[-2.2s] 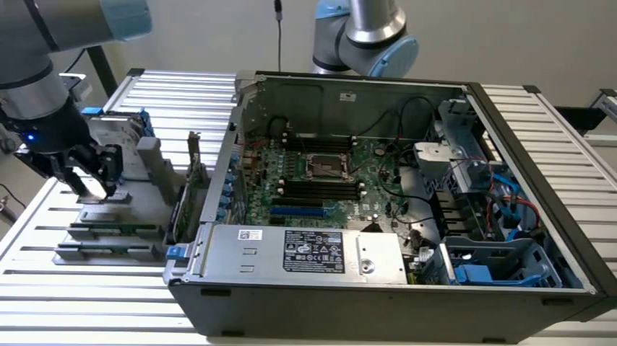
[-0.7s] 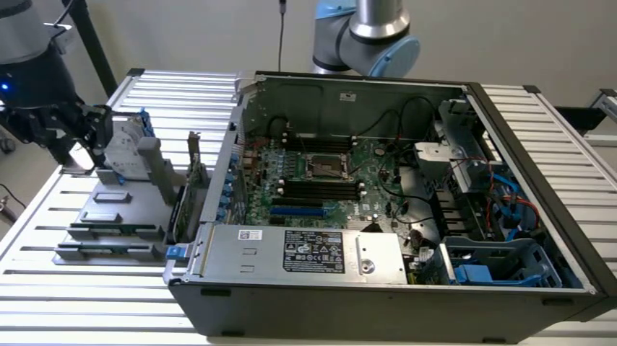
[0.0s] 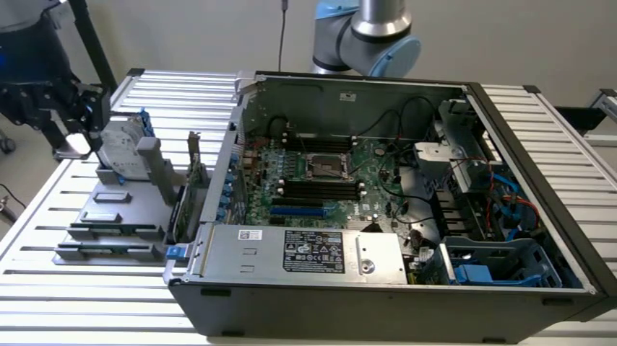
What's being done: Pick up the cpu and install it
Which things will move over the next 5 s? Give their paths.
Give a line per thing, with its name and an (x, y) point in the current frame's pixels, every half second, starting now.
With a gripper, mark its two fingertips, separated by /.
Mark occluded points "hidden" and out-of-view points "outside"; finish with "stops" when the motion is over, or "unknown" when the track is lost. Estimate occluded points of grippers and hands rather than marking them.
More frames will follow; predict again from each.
silver square CPU chip: (75, 147) (79, 135) (87, 123) (96, 114) (107, 112) (120, 111) (134, 111) (148, 110) (169, 109) (187, 109) (203, 109)
gripper: (98, 148)/(65, 146) (104, 136)/(70, 134) (112, 123)/(76, 121) (123, 117)/(87, 114) (134, 115)/(97, 113) (145, 114)/(109, 112) (158, 113)/(122, 111) (174, 112)/(138, 110) (191, 111)/(156, 109) (209, 110)/(174, 109) (227, 110)/(192, 109)

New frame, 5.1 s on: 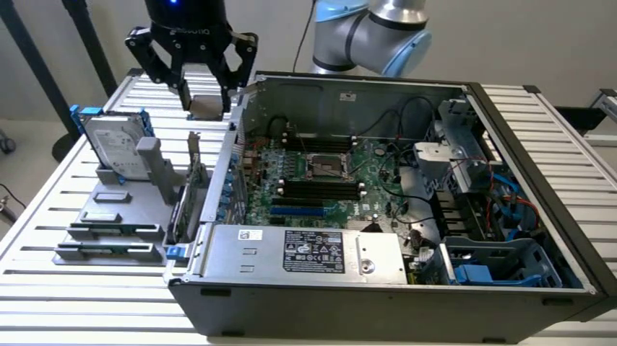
silver square CPU chip: (206, 109) (226, 109) (242, 108) (263, 109) (277, 110) (292, 110) (298, 108) (303, 108) (310, 108) (317, 109) (323, 109)
gripper: (230, 110)/(196, 109) (247, 111)/(213, 109) (264, 111)/(231, 110) (281, 112)/(249, 111) (297, 113)/(266, 112) (308, 113)/(278, 112) (314, 112)/(285, 111) (318, 110)/(290, 109) (323, 108)/(296, 107) (333, 109)/(307, 108) (338, 111)/(312, 110)

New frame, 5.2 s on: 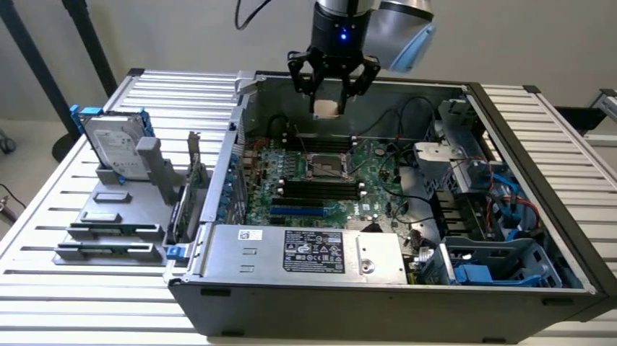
silver square CPU chip: (326, 110) (326, 114) (327, 118) (327, 119) (328, 120) stops
gripper: (338, 113)/(313, 112) (339, 117)/(314, 116) (339, 121)/(315, 120) (340, 124)/(315, 123) (340, 127)/(316, 126) stops

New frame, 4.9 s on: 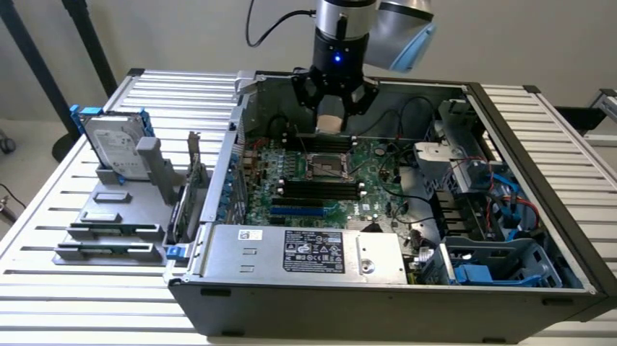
gripper: (342, 129)/(317, 126) (342, 131)/(318, 126) (342, 132)/(319, 126) (343, 133)/(320, 126) (343, 134)/(321, 126) (343, 136)/(322, 126) (343, 137)/(323, 126) (342, 138)/(324, 127) stops

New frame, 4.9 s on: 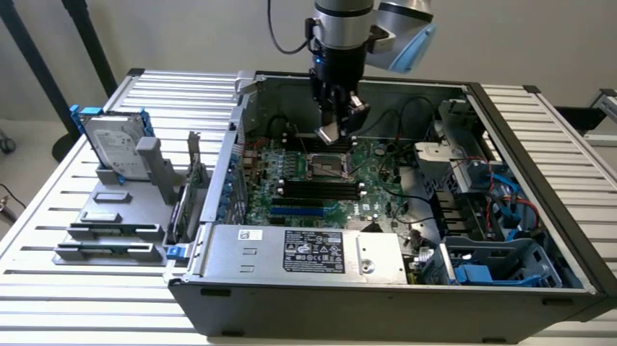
silver square CPU chip: (330, 134) (330, 135) (330, 136) (331, 138) (331, 139) (332, 140) (332, 143) (331, 146) (329, 149) stops
gripper: (341, 142)/(328, 128) (341, 144)/(329, 129) (340, 145)/(330, 130) (339, 147)/(331, 132) (338, 149)/(332, 134) (337, 151)/(333, 135) (336, 153)/(334, 137) (333, 159)/(333, 143) stops

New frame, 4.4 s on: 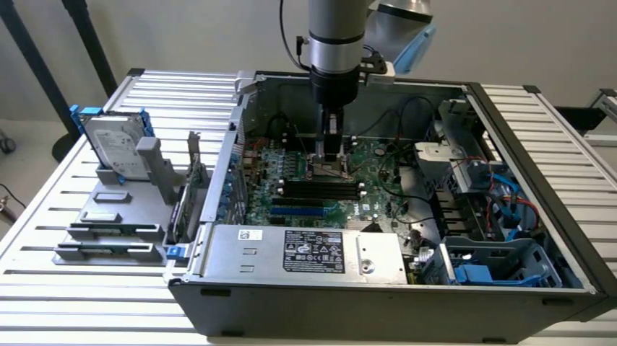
gripper: (331, 161)/(330, 145) (330, 161)/(330, 145) (330, 163)/(329, 146) (329, 163)/(328, 147) (329, 165)/(328, 149) (328, 168)/(327, 152) (329, 170)/(327, 154) stops

